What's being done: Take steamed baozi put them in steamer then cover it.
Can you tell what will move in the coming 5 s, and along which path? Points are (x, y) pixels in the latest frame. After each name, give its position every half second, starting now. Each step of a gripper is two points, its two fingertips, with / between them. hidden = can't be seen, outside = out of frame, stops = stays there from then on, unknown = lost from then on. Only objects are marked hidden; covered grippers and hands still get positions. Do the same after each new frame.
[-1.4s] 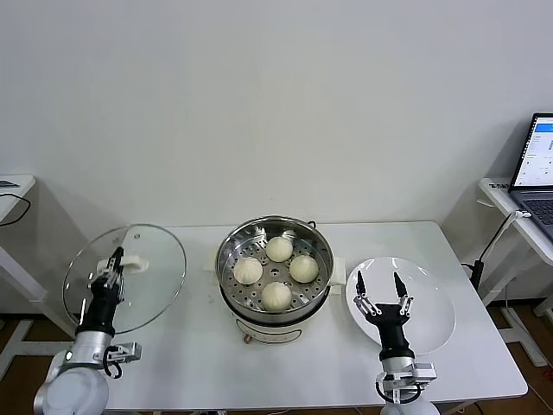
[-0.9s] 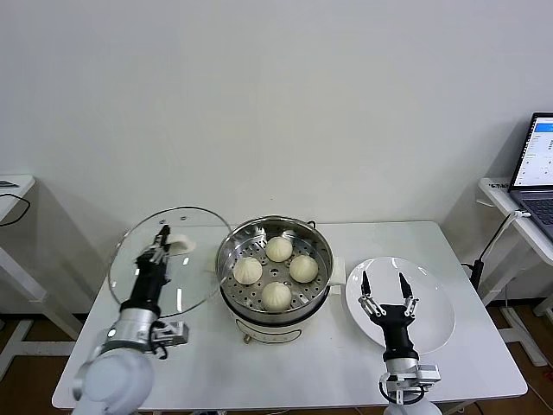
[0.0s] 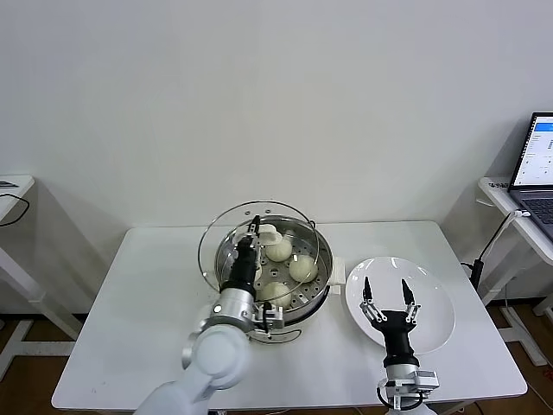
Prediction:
glass lid with white handle: (258, 251) (270, 254) (273, 258) (274, 261) stops
robot's left gripper: (254, 217)/(255, 221) (271, 221)/(272, 225) (274, 225)/(274, 228) (275, 228)/(275, 231) (275, 231)/(275, 234) (276, 231)/(276, 235) (274, 229)/(275, 236) (265, 229)/(266, 250) (224, 232)/(244, 256) (172, 251)/(211, 267) (153, 264)/(194, 275)
robot's right gripper: (407, 282)/(371, 279) (404, 282)/(368, 280) (403, 282)/(367, 280) (401, 282)/(365, 280) (399, 282)/(363, 280) (398, 282)/(362, 280) (397, 282)/(362, 281) (397, 281)/(362, 280) (398, 279)/(363, 279) (401, 271)/(364, 272) (399, 271)/(362, 273)

